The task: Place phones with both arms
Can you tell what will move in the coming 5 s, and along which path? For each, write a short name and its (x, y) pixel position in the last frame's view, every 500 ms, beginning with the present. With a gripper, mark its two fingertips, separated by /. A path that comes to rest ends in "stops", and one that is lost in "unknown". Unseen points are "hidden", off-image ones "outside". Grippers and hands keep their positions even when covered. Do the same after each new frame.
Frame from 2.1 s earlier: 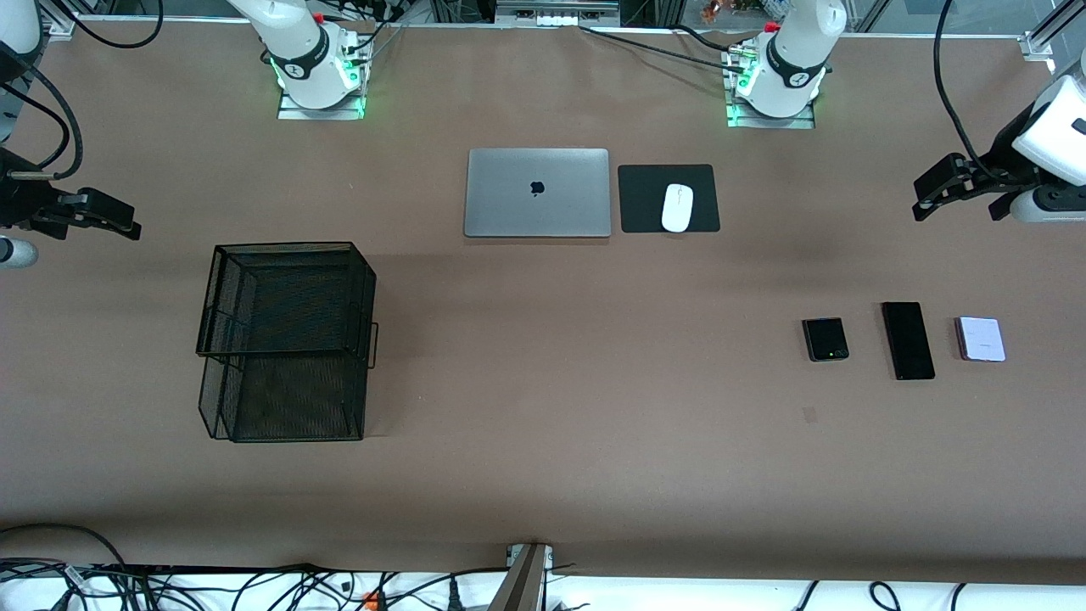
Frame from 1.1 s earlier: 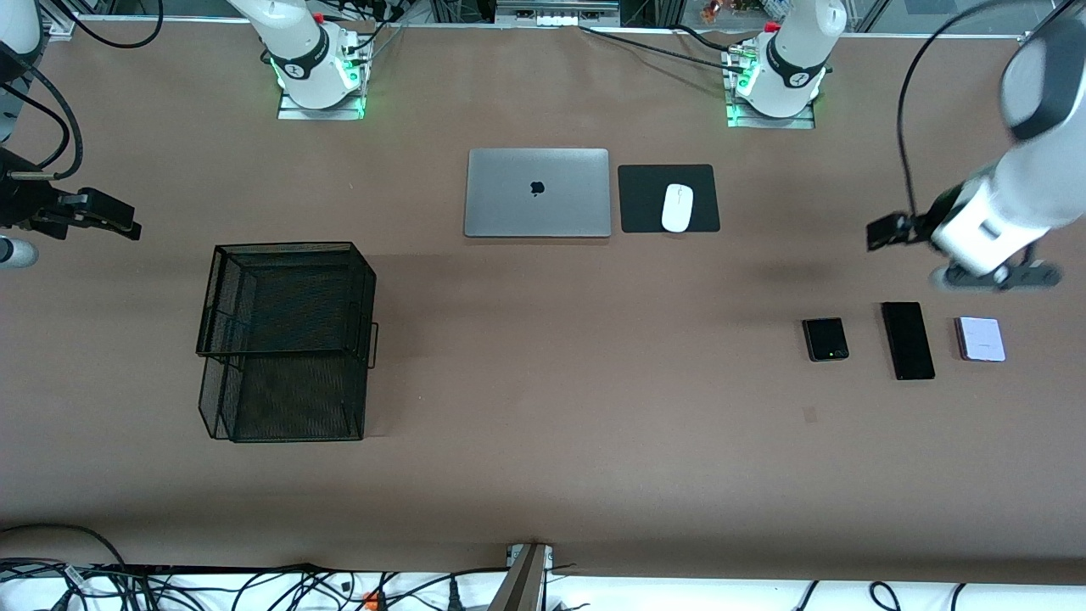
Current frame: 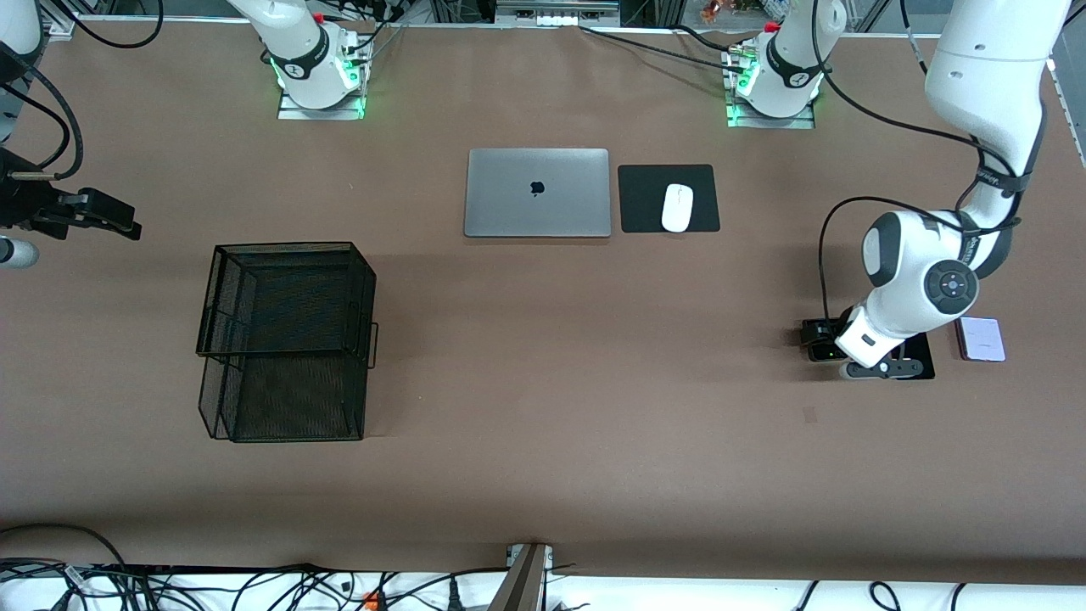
small square black folded phone: (825, 339) (825, 339) (814, 339) (779, 338) hidden (543, 311) stops
robot's left gripper: (806, 343)/(850, 341) (804, 340)/(846, 337) (800, 340)/(836, 339) (677, 321)/(718, 327) (530, 308)/(566, 311) (548, 321)/(593, 319) (699, 345)/(751, 340) (831, 345)/(884, 336) (904, 348)/(955, 344) (895, 356)/(941, 356) (889, 348)/(932, 347)
robot's right gripper: (69, 233)/(135, 234) (69, 233)/(135, 234) (69, 233)/(135, 234) (69, 233)/(135, 234) (69, 233)/(135, 234) (84, 247)/(149, 246) (226, 292)/(286, 291) (435, 276)/(489, 280) (525, 283)/(573, 287) (522, 306)/(566, 308) (524, 312)/(567, 313)

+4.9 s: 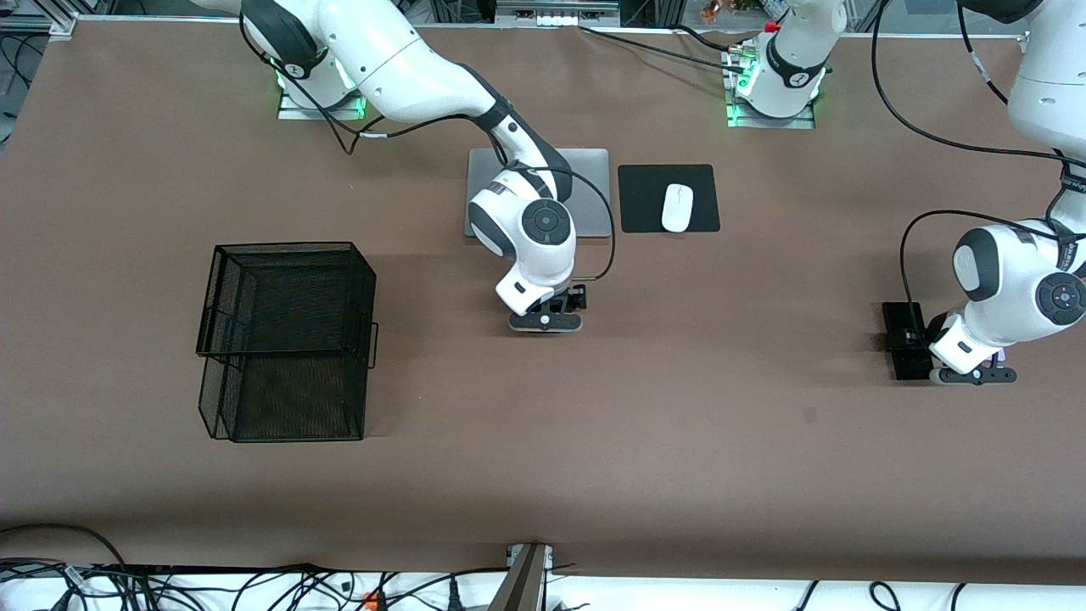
small square black folded phone: (543, 311) (543, 308) (543, 300) hidden (233, 307) (238, 307) (241, 307) (241, 307) hidden (241, 307) (241, 307)
long black smartphone: (908, 339) (907, 339) (901, 336) (880, 319) (706, 305) (581, 297) (537, 296) stops
robot's left gripper: (889, 348)/(934, 347) (888, 348)/(924, 349) (888, 346)/(925, 348) (871, 323)/(913, 332) (681, 309)/(723, 312) (538, 309)/(574, 307) (522, 300)/(557, 296) (528, 309)/(571, 302) (656, 330)/(705, 315) (807, 336)/(860, 327) (931, 342)/(986, 343)
robot's right gripper: (524, 311)/(567, 313) (528, 313)/(563, 315) (513, 294)/(552, 299) (362, 301)/(409, 304) (216, 307)/(262, 305) (217, 305)/(258, 306) (194, 316)/(246, 317) (182, 311)/(240, 310) (274, 304)/(331, 302) (450, 300)/(501, 288) (519, 301)/(562, 284)

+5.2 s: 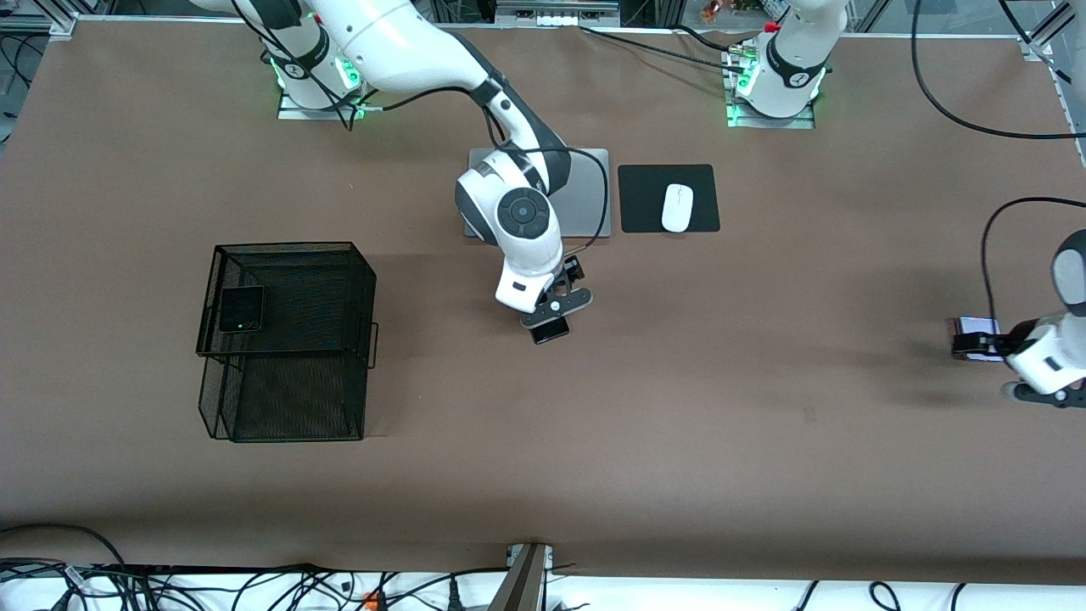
long black smartphone: (540, 302) (540, 302) (540, 302) (526, 301) (475, 295) (424, 290) (358, 286) (311, 292) stops
lilac folded phone: (979, 339) (979, 339) (979, 339) (963, 337) (902, 330) (841, 322) (749, 314) (598, 307) hidden hidden hidden
robot's left gripper: (957, 348)/(1011, 354) (970, 350)/(1017, 353) (957, 343)/(999, 344) (958, 343)/(995, 348) (960, 335)/(1000, 344) (895, 324)/(938, 328) (731, 315)/(775, 324) (556, 312)/(597, 315) (518, 302)/(556, 306) (521, 317)/(565, 319) (656, 352)/(708, 344)
robot's right gripper: (524, 304)/(565, 288) (516, 310)/(556, 294) (514, 313)/(554, 297) (516, 315)/(555, 299) (524, 314)/(557, 301) (483, 303)/(523, 292) (325, 292)/(372, 290) (287, 297)/(329, 296) (273, 304)/(323, 305) (249, 298)/(306, 299) (319, 290)/(373, 298)

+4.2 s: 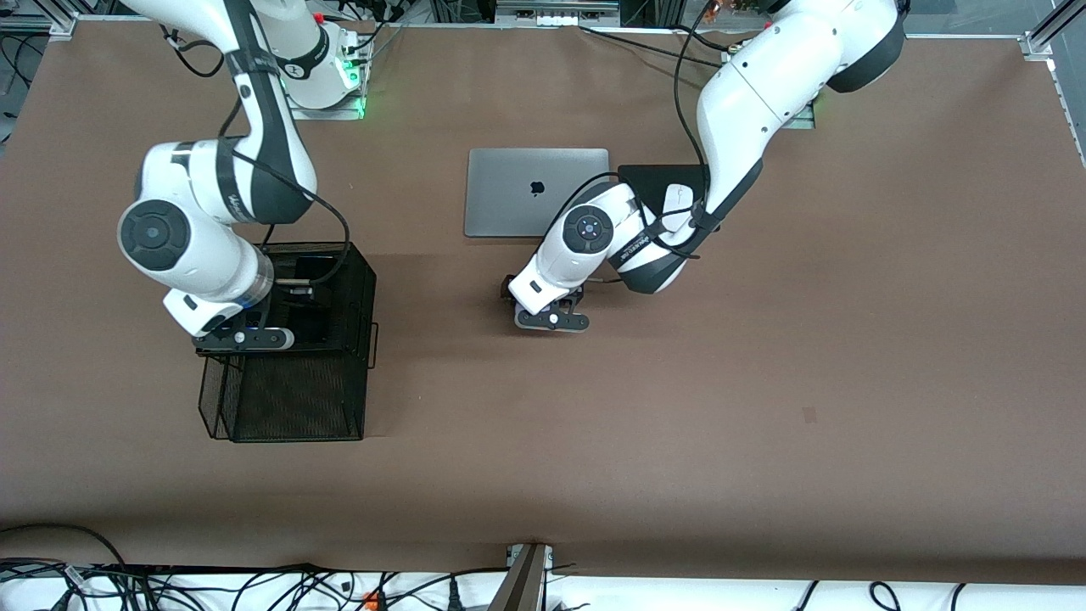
lilac folded phone: hidden hidden hidden (533, 300) (533, 300) (533, 300) (523, 300) (476, 298) (339, 331) (271, 380) (277, 402)
robot's left gripper: (512, 300)/(550, 303) (559, 334)/(606, 332) (722, 356)/(777, 349) (816, 334)/(880, 340) (930, 294)/(999, 291) (929, 254)/(997, 250) (908, 289)/(977, 289) (863, 297)/(932, 303) (862, 297)/(930, 303) (851, 294)/(920, 302) (852, 294)/(920, 301)
robot's right gripper: (265, 305)/(318, 306) (251, 298)/(308, 299) (390, 281)/(441, 292) (509, 283)/(555, 293) (509, 297)/(552, 307) (507, 300)/(549, 309) (511, 304)/(548, 311) (476, 283)/(520, 290) (300, 334)/(350, 332) (233, 397)/(280, 390) (261, 412)/(303, 407)

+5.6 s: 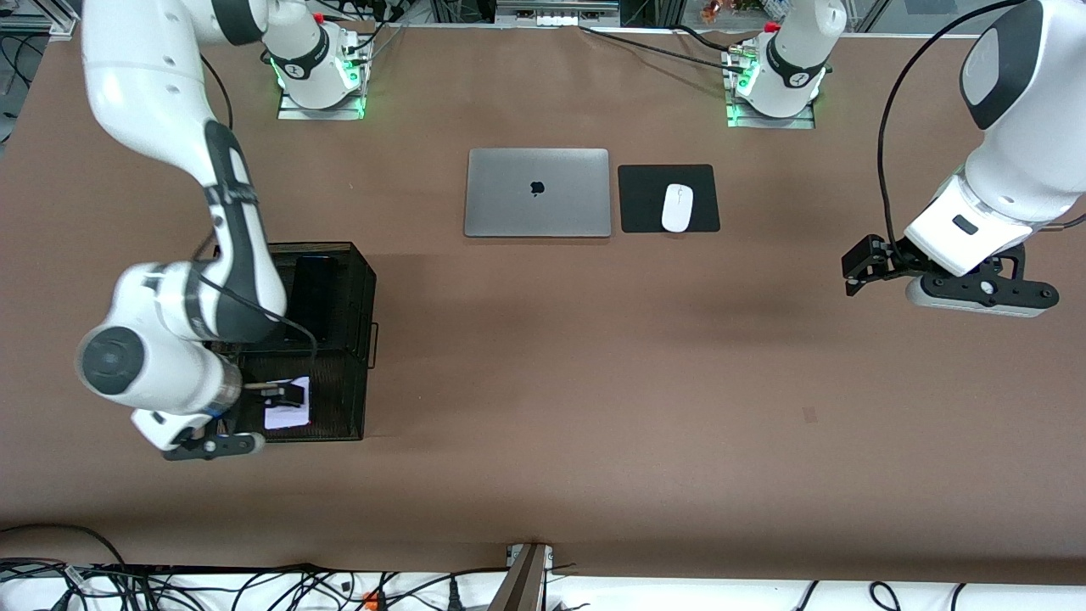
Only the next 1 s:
robot's right gripper: (243, 406)/(295, 402) (163, 336)/(223, 334) (71, 245)/(136, 248)

